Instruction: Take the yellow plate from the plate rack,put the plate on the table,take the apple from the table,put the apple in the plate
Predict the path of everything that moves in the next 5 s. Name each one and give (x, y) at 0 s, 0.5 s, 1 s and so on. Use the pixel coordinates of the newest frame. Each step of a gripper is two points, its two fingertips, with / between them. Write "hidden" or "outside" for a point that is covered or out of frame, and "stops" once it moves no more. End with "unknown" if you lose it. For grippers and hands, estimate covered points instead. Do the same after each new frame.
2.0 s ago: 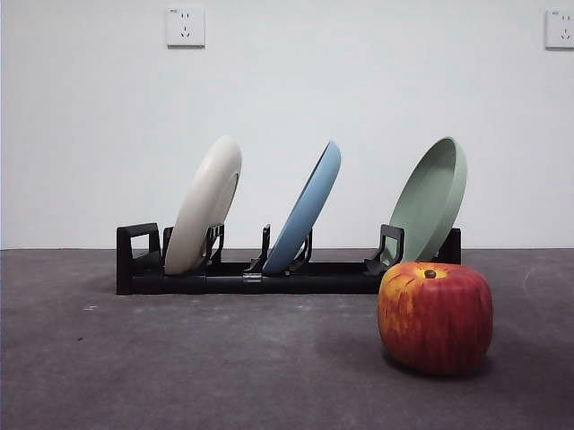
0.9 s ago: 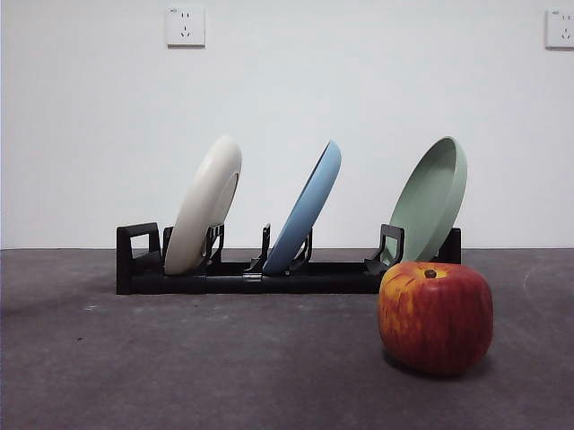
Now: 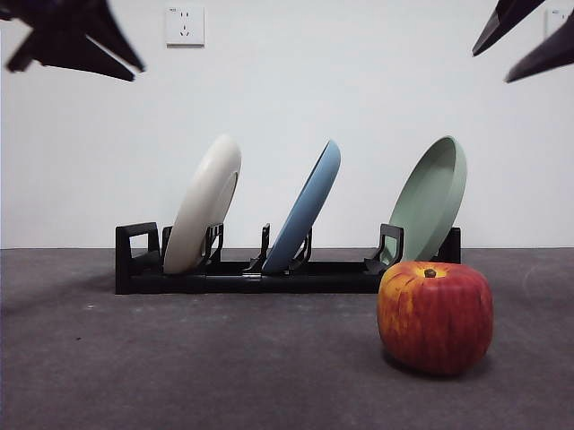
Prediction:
cream plate: (203, 205) (203, 205) (204, 207) (212, 156) (172, 23) (160, 108) (208, 321) (208, 333) stops
left gripper: (134, 80)/(144, 70) (210, 135)/(233, 119) (225, 141)/(231, 138) (230, 89)/(236, 87) outside (227, 62)/(233, 63) (281, 326)/(288, 332) (270, 297)/(319, 325) outside outside outside
right gripper: (474, 56)/(506, 82) (472, 56)/(509, 85) (472, 56)/(509, 85) (472, 56)/(509, 85) (472, 56)/(509, 85) (472, 56)/(509, 85) (473, 56)/(509, 84) (466, 51)/(516, 92) (399, 69)/(467, 105) (389, 272)/(463, 263) (402, 352)/(477, 320)

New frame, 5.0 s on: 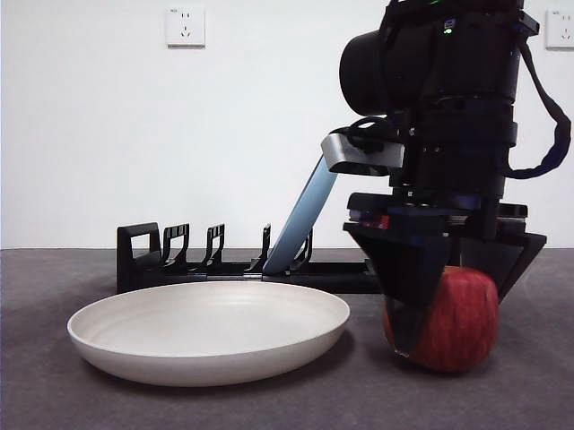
red apple: (440, 318) (366, 173) (257, 120) (213, 286) (213, 297) (200, 299) stops
right gripper: (403, 355)/(478, 322) (321, 190)/(399, 190) (210, 129)/(284, 150) (166, 312)/(246, 299) (165, 326)/(248, 310) (151, 329)/(255, 315) (155, 204)/(256, 216) (268, 18)/(339, 49) outside outside (543, 88)/(545, 99)

